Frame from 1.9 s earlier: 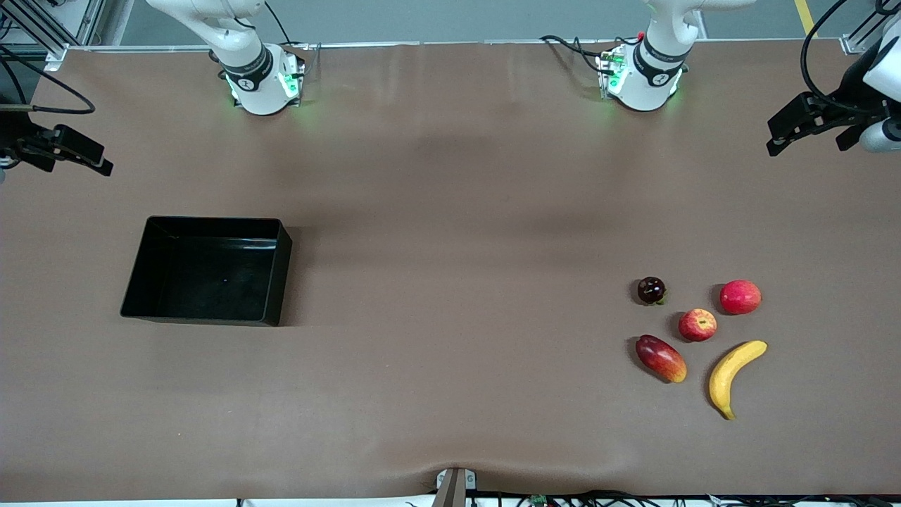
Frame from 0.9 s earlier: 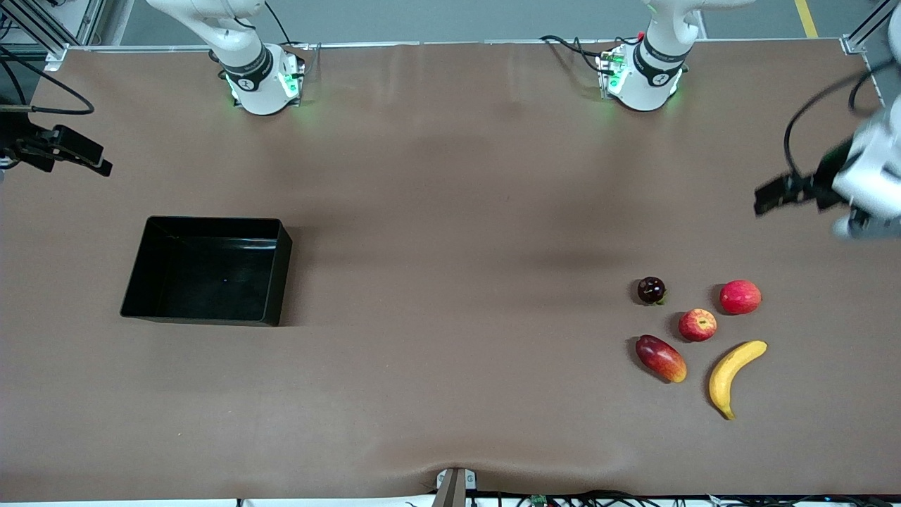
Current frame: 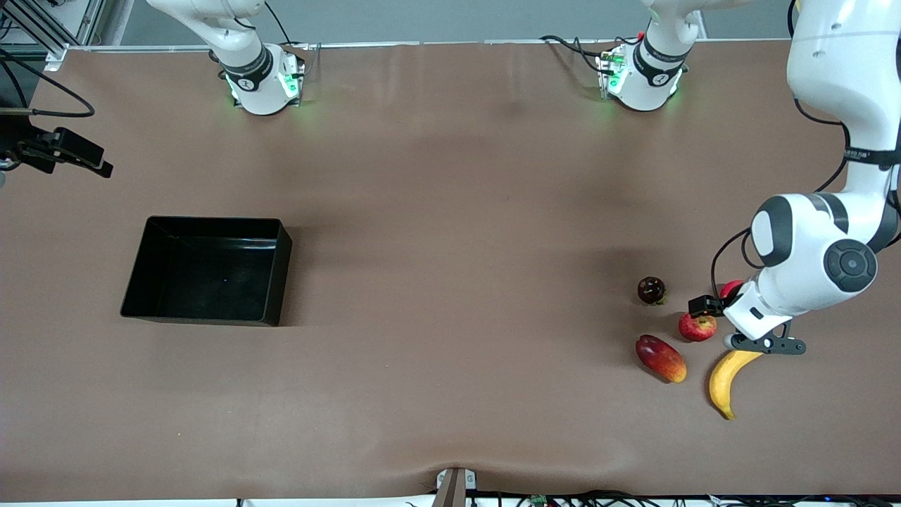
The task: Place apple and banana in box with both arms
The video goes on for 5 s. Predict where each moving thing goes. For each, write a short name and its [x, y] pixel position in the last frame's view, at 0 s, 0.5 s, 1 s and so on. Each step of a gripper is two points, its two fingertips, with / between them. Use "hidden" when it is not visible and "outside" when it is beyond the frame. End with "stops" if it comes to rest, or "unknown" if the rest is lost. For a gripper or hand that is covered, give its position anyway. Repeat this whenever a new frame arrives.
red-yellow apple: [697, 325] [697, 325] [697, 326] [701, 331] [713, 331] [719, 315] [725, 284] [711, 272] [706, 271] [701, 270] [698, 269]
robot's left gripper: [694, 314]/[736, 318] [689, 319]/[728, 322] [681, 322]/[718, 325] [687, 335]/[717, 338] [700, 332]/[732, 334] [705, 316]/[738, 317] [711, 286]/[746, 287] [696, 271]/[732, 272] [681, 270]/[717, 269] stops
robot's right gripper: [56, 168]/[109, 172] [55, 168]/[109, 172] [54, 168]/[107, 172] [52, 169]/[105, 173] [52, 169]/[105, 174] [52, 169]/[105, 174] [50, 175]/[102, 181] [73, 212]/[119, 219] [67, 228]/[108, 239] [90, 258]/[129, 268] [99, 274]/[136, 282]

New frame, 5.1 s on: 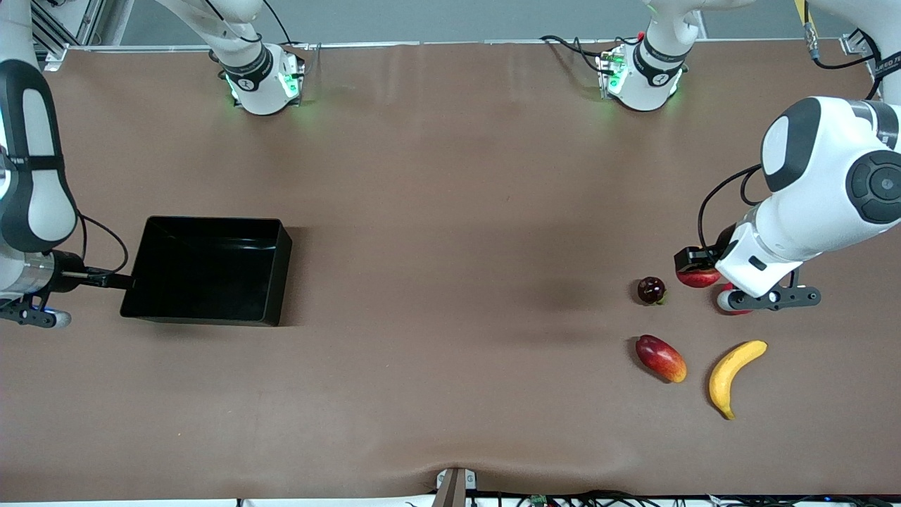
red-yellow apple: [698, 269] [697, 265] [696, 263] [697, 262] [687, 260] [671, 258] [649, 255] [610, 252] hidden [525, 245] hidden
black box: [207, 270] [207, 270] [207, 273] [211, 261] [266, 249] [366, 248] [454, 253] [486, 256] stops
robot's left gripper: [681, 270]/[718, 267] [679, 266]/[715, 263] [680, 263]/[716, 261] [680, 263]/[717, 259] [667, 261]/[704, 257] [658, 260]/[694, 255] [640, 258]/[675, 252] [594, 257]/[628, 251] [523, 253]/[554, 249] [510, 243]/[539, 241] [502, 246]/[529, 245]
robot's right gripper: [100, 275]/[136, 283] [113, 274]/[146, 281] [137, 272]/[144, 274] [130, 261]/[132, 261] [175, 250]/[177, 250] [300, 248]/[302, 248] [389, 251]/[392, 251] [415, 252]/[418, 252] [378, 244]/[403, 248] [293, 238]/[338, 248] [192, 236]/[242, 247]

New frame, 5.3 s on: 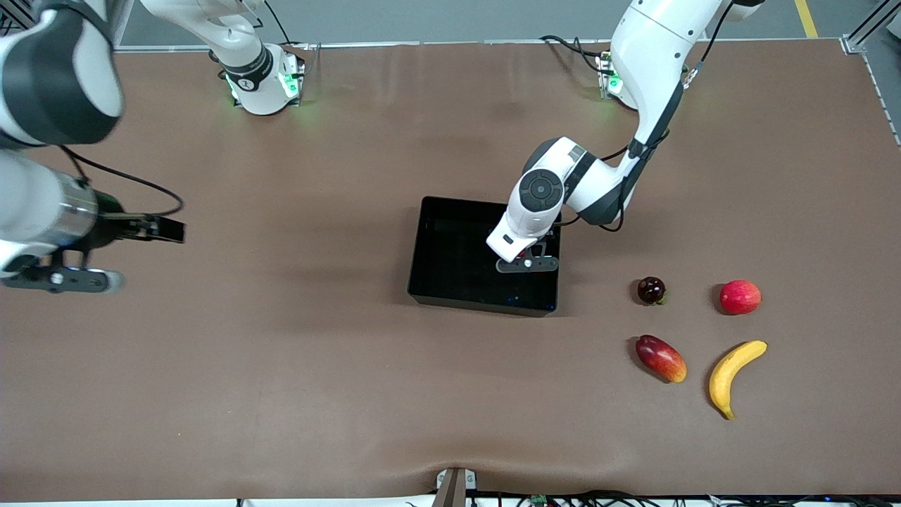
yellow banana: [731, 375] [731, 375] [731, 375] [731, 375] [731, 375] [731, 375] [736, 378] [736, 377] [663, 338] [548, 287] [480, 258]
robot's left gripper: [501, 246]/[529, 245] [500, 244]/[539, 242] [574, 273]/[619, 270] [663, 309]/[707, 313] [715, 340]/[757, 358] [716, 354]/[752, 382] [721, 365]/[739, 381] [736, 368]/[751, 380] [659, 322]/[676, 331] [525, 273]/[542, 276] [455, 250]/[471, 251]
robot's right gripper: [124, 233]/[179, 237] [58, 212]/[117, 219] [69, 199]/[125, 206] [60, 196]/[115, 199] stops

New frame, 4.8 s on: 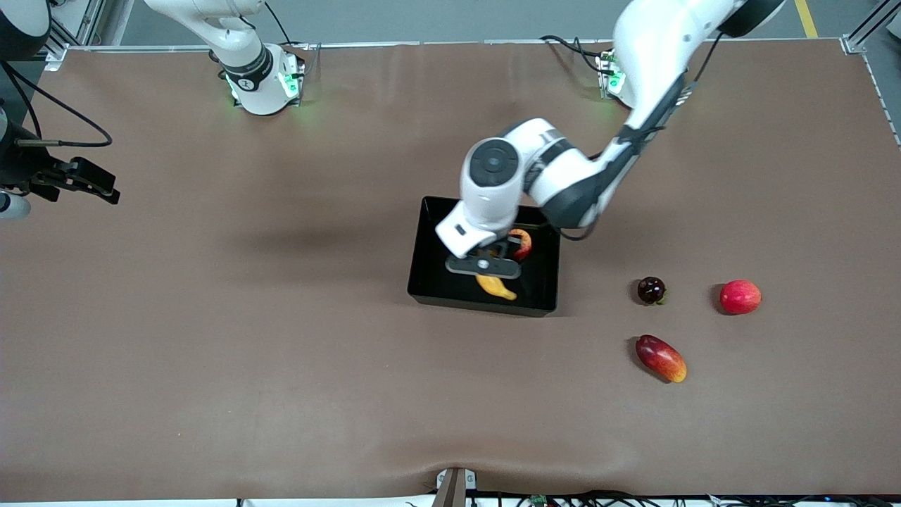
yellow banana: [494, 261] [462, 255] stops
robot's left gripper: [477, 255]/[493, 256] [447, 249]/[461, 251] [445, 256]/[458, 259] [439, 266]/[471, 272] [491, 285]/[535, 282] [589, 277]/[640, 268] [685, 236]/[745, 228] [740, 197]/[805, 194] [770, 168]/[836, 168] stops

